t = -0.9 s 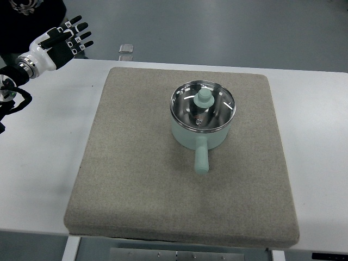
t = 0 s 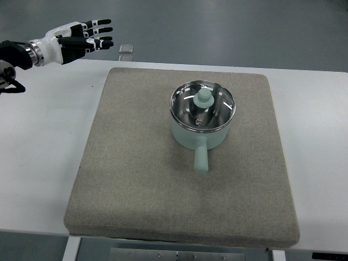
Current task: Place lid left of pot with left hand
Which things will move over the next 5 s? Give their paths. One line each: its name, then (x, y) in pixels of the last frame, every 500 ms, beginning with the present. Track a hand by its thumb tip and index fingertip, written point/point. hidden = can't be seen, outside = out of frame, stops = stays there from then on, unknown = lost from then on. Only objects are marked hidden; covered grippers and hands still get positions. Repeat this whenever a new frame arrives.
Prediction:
glass lid with mint green knob: (203, 105) (203, 105) (203, 105) (203, 105) (203, 105) (203, 105) (203, 105) (203, 105) (204, 104) (207, 98) (176, 67)
black and white robot hand: (113, 44)/(111, 21) (138, 76)/(156, 41) (174, 97)/(207, 63) (187, 103)/(223, 76) (190, 104)/(222, 83) (194, 105)/(220, 90) (196, 105)/(218, 94) (198, 102)/(215, 95) (199, 100)/(212, 96) (203, 91)/(215, 86) (171, 60)/(184, 54)

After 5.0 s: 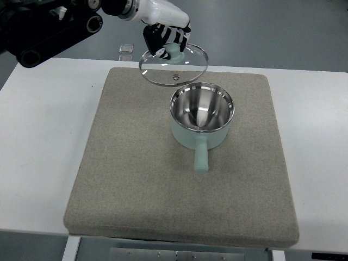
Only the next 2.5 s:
glass lid with mint green knob: (173, 65) (117, 88) (127, 97) (130, 101) stops
black and white robot hand: (169, 58)/(182, 52) (115, 84)/(125, 77) (123, 91)/(134, 80) (117, 75)/(122, 63) (101, 44)/(97, 34) (91, 25)/(81, 16)

